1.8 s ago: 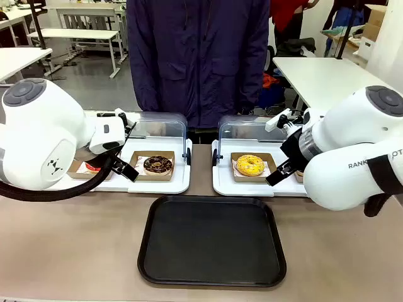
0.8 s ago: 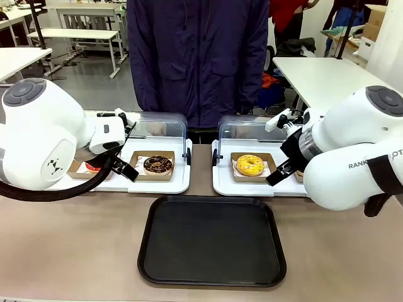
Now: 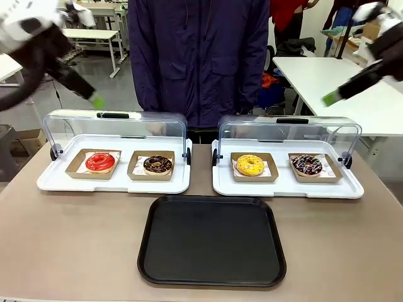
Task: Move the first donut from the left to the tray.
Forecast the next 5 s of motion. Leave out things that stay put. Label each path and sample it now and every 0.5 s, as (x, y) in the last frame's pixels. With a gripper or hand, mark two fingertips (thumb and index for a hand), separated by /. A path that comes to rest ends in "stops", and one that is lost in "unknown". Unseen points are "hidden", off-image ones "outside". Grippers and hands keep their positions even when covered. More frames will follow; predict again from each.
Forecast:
robot's left gripper: (102, 107)/(85, 94) (29, 100)/(30, 87) (12, 99)/(21, 88) (13, 94)/(22, 83) stops
robot's right gripper: (341, 92)/(324, 102) outside outside outside stops

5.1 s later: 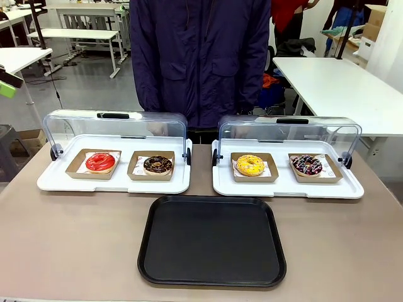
hand on the left: (166, 133)/(161, 138) (134, 106)/(130, 112) (85, 87)/(81, 100) (85, 99)/(81, 115) stops
hand on the right: (237, 135)/(242, 140) (237, 135)/(242, 140) (237, 135)/(241, 140) (232, 133)/(237, 138) (223, 129)/(226, 135) (226, 130)/(230, 136) (237, 135)/(241, 140) (240, 136)/(245, 141) (238, 136)/(243, 141) (236, 135)/(240, 140) (235, 135)/(239, 140)
robot's left gripper: (13, 95)/(22, 85) (13, 95)/(22, 85) (13, 95)/(22, 85) (13, 95)/(22, 85) (13, 95)/(22, 85) (29, 103)/(38, 91) (41, 134)/(53, 120) (41, 158)/(57, 143) (51, 179)/(69, 161) (53, 178)/(70, 161) (64, 184)/(79, 164)

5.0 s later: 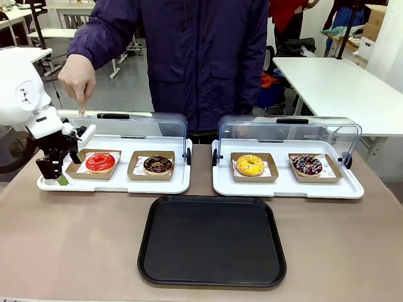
red glazed donut in cardboard box: (95, 164) (95, 164) (95, 164) (95, 164) (96, 163) (97, 163) (97, 163) (97, 163) (99, 153) (109, 145) (129, 156)
hand on the left: (87, 98)/(82, 115) (87, 98)/(82, 115) (87, 98)/(82, 115) (87, 98)/(82, 115) (87, 98)/(82, 115) (87, 98)/(82, 115) (121, 107)/(116, 117) (155, 127)/(150, 133) (165, 133)/(160, 138) stops
robot's left gripper: (64, 184)/(79, 164) (64, 185)/(77, 164) (64, 182)/(77, 162) (66, 182)/(79, 162) (74, 178)/(77, 172) (75, 176)/(76, 175) (75, 177)/(75, 177) (75, 177)/(75, 177) (77, 168)/(77, 168) (87, 160)/(87, 160) (100, 166)/(100, 166)

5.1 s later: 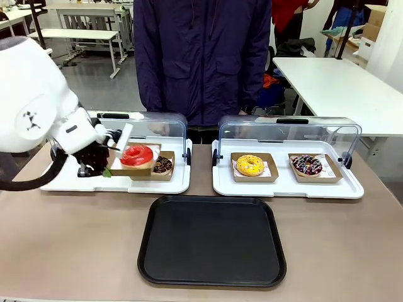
red glazed donut in cardboard box: (133, 159) (156, 172) (167, 176) (188, 188) (218, 213) (225, 225) (222, 229) (220, 232) (218, 234) stops
robot's left gripper: (106, 172)/(106, 171) (134, 189)/(134, 188) (138, 193)/(138, 192) (159, 199)/(160, 199) (195, 235)/(196, 234) (205, 251)/(205, 251) (197, 255)/(197, 255) (195, 258)/(195, 258) (192, 265)/(193, 259) (193, 276)/(198, 242) (196, 261)/(199, 225)

